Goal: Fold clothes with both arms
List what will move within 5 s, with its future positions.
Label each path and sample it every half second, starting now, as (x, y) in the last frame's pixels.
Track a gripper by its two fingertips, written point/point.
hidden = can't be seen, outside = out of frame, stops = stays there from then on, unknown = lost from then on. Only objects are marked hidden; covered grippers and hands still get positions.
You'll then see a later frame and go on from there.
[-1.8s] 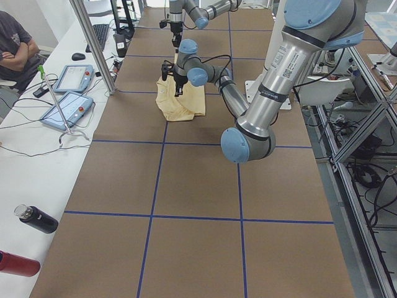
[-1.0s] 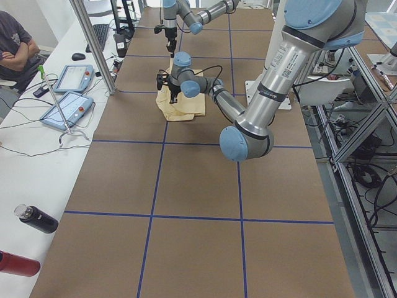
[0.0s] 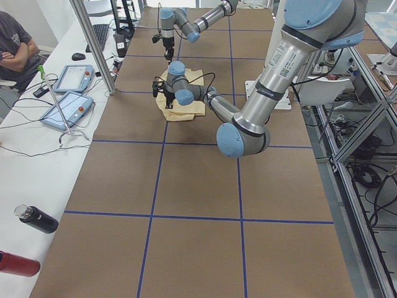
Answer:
robot's left gripper: (168, 108)/(168, 108) (165, 111)/(165, 111) (162, 111)/(162, 111) (161, 108)/(161, 108) (162, 107)/(162, 106) (162, 110)/(162, 104) (163, 109)/(163, 96) (165, 103)/(164, 91) (167, 99)/(166, 85) stops
robot's right gripper: (171, 65)/(171, 65) (170, 64)/(170, 64) (168, 61)/(168, 61) (169, 63)/(169, 63) (171, 65)/(171, 65) (168, 64)/(170, 62) (170, 62)/(173, 58) (185, 64)/(189, 60) (197, 69)/(200, 64) (201, 73)/(203, 69) (199, 73)/(201, 69)

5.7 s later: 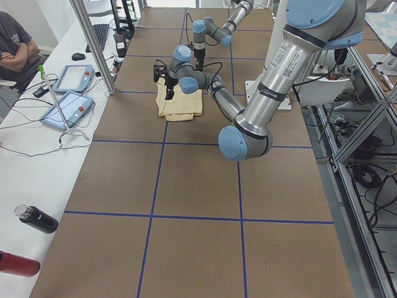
pale yellow shirt: (179, 94) (179, 94) (182, 92) (188, 88) (197, 83) (213, 76) (218, 75) stops
robot's left gripper: (167, 99)/(166, 86) (167, 100)/(166, 87) (167, 101)/(166, 88) (167, 101)/(166, 88) (167, 100)/(167, 87) (167, 100)/(166, 87) (167, 99)/(167, 86) (175, 95)/(175, 81) (203, 94)/(200, 81) (221, 97)/(217, 85) (222, 99)/(218, 88)
robot's right gripper: (200, 75)/(202, 70) (201, 73)/(201, 73) (201, 72)/(201, 72) (208, 64)/(208, 63) (223, 58)/(223, 58) (243, 57)/(243, 57) (248, 58)/(248, 57) (229, 59)/(232, 52) (207, 53)/(211, 46) (197, 48)/(200, 43) (196, 48)/(199, 43)

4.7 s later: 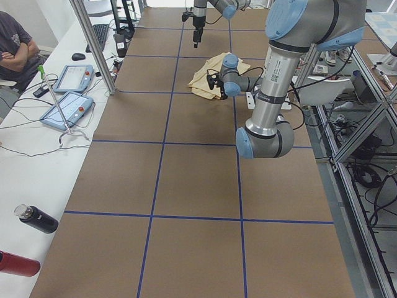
pale yellow shirt: (219, 75) (219, 75) (219, 75) (219, 75) (219, 75) (219, 75) (218, 76) (216, 77) (213, 78) (204, 82) (196, 85)
robot's left gripper: (222, 99)/(218, 88) (222, 99)/(219, 89) (222, 100)/(219, 90) (221, 99)/(218, 90) (221, 100)/(218, 91) (221, 99)/(219, 92) (220, 94)/(220, 94) (216, 93)/(215, 93) (204, 93)/(204, 93) (187, 95)/(187, 95) (168, 95)/(168, 95)

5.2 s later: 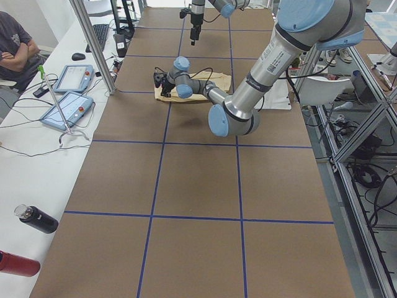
robot's left gripper: (164, 95)/(164, 95) (156, 95)/(156, 94) (153, 95)/(153, 86) (162, 99)/(162, 85) (170, 102)/(170, 88) stops
robot's right gripper: (193, 45)/(197, 40) (193, 45)/(197, 40) (194, 47)/(197, 41) (200, 56)/(201, 50) (207, 69)/(204, 61) (213, 79)/(209, 72) (215, 79)/(211, 74) (217, 80)/(214, 77) (218, 80)/(215, 77) (217, 79)/(215, 77) (216, 77)/(216, 77)

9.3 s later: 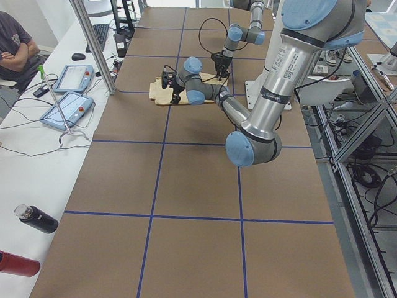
robot's right gripper: (220, 81)/(217, 78) (220, 80)/(217, 77) (219, 80)/(217, 78) (218, 78)/(218, 78) (219, 74)/(219, 74) (220, 73)/(220, 73) (221, 73)/(220, 72) (217, 75)/(212, 68) stops

